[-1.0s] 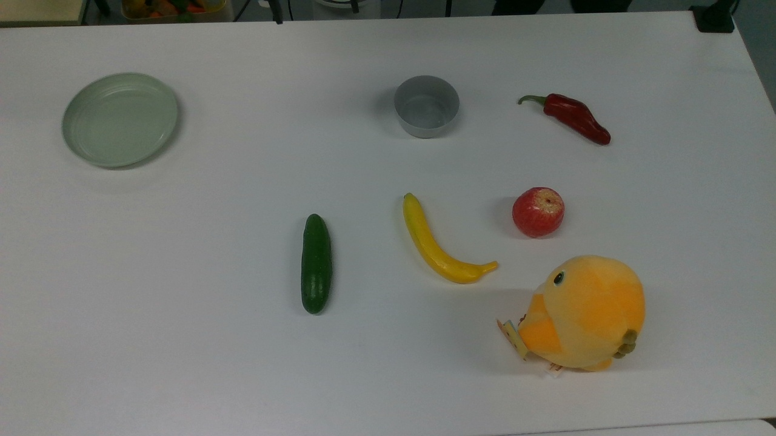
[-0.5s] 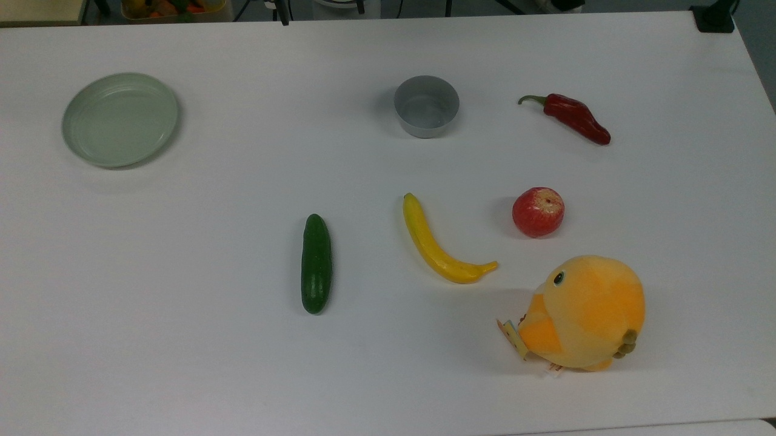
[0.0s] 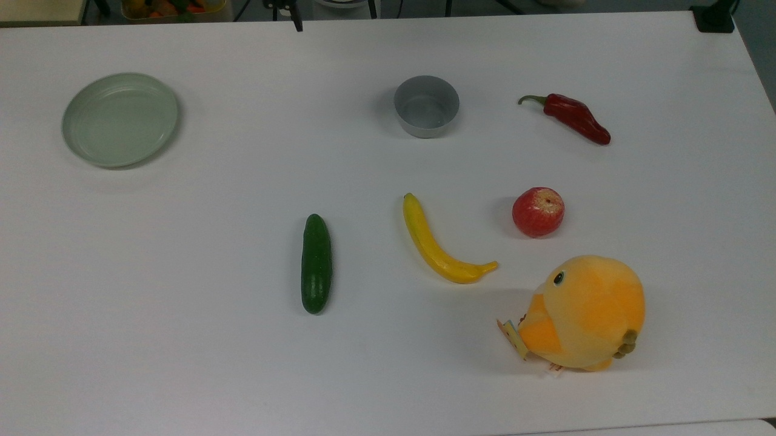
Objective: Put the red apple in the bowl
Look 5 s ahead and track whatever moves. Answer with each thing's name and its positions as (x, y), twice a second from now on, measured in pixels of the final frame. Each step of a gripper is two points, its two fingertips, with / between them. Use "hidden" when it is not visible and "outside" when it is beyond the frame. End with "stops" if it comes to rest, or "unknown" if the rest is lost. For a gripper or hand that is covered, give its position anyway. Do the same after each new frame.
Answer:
red apple: (538, 212) (538, 212) (538, 212) (538, 212) (538, 212) (536, 213) (533, 215) (529, 216) (528, 209) (519, 167) (488, 78)
gripper: (302, 26)/(369, 16) (354, 56)/(420, 41) (425, 89)/(491, 74) (471, 143)/(533, 134) (498, 179)/(554, 173) (506, 198)/(557, 194) (506, 208)/(556, 203) (509, 212)/(549, 209) (511, 213)/(551, 209) (497, 165)/(543, 167) (461, 68)/(511, 71)

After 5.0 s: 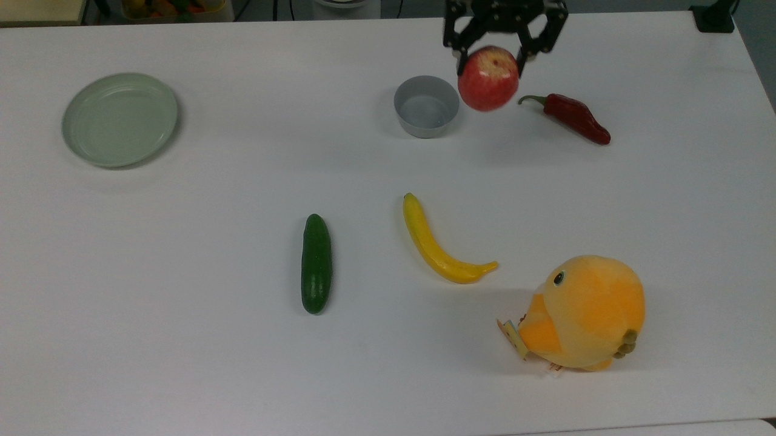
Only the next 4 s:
red apple: (489, 79) (437, 28) (416, 40) (420, 70) (429, 89) (431, 97) (434, 104) stops
gripper: (461, 69)/(512, 73) (411, 17)/(459, 11) (391, 37)/(431, 27) (398, 73)/(436, 62) (410, 91)/(446, 80) (407, 93)/(450, 80) (405, 86)/(452, 74) (386, 29)/(446, 21) outside

